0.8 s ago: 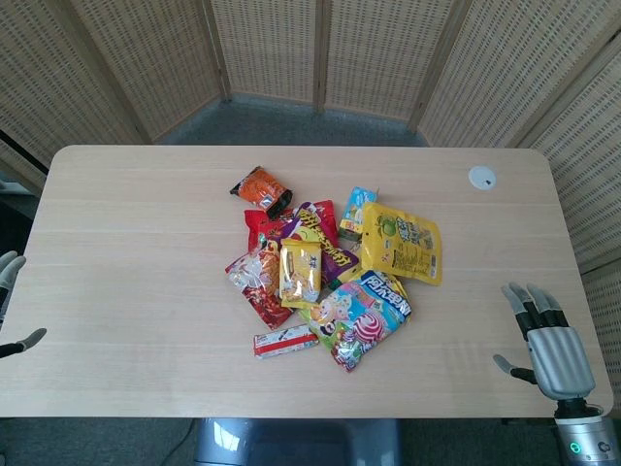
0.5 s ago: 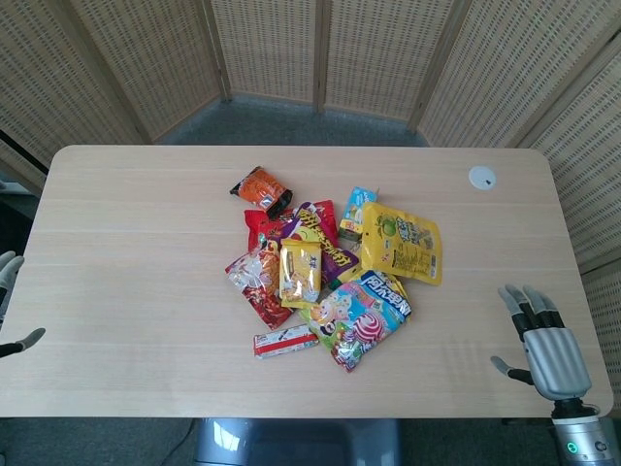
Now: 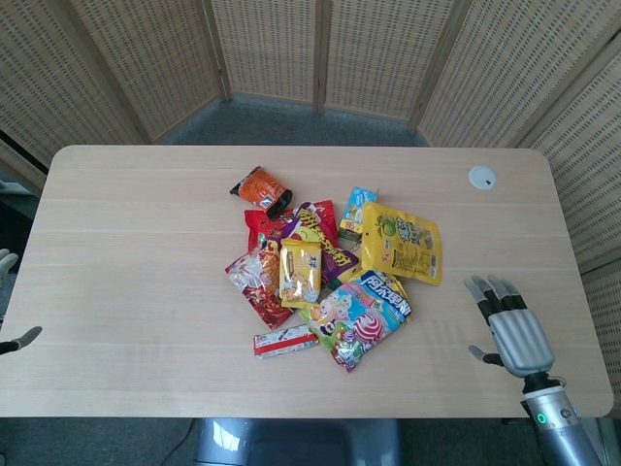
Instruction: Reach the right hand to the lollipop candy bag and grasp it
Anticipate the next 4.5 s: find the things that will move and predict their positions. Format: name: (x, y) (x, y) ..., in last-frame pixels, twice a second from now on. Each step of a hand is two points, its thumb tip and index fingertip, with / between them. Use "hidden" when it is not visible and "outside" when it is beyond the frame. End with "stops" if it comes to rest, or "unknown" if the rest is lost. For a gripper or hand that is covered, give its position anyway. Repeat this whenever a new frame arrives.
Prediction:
colorful lollipop candy bag: (359, 317) (359, 317) (359, 317) (359, 317) (359, 317) (359, 317) (357, 317) (359, 321) (375, 334) (375, 327)
right robot hand: (470, 348)/(465, 280) (439, 357)/(422, 291) (411, 361)/(382, 300) (388, 358)/(349, 305) (375, 351)/(333, 301) (371, 346)/(330, 296) (368, 344)/(327, 293) (369, 345)/(336, 304) (376, 350)/(351, 322) (369, 344)/(342, 317)

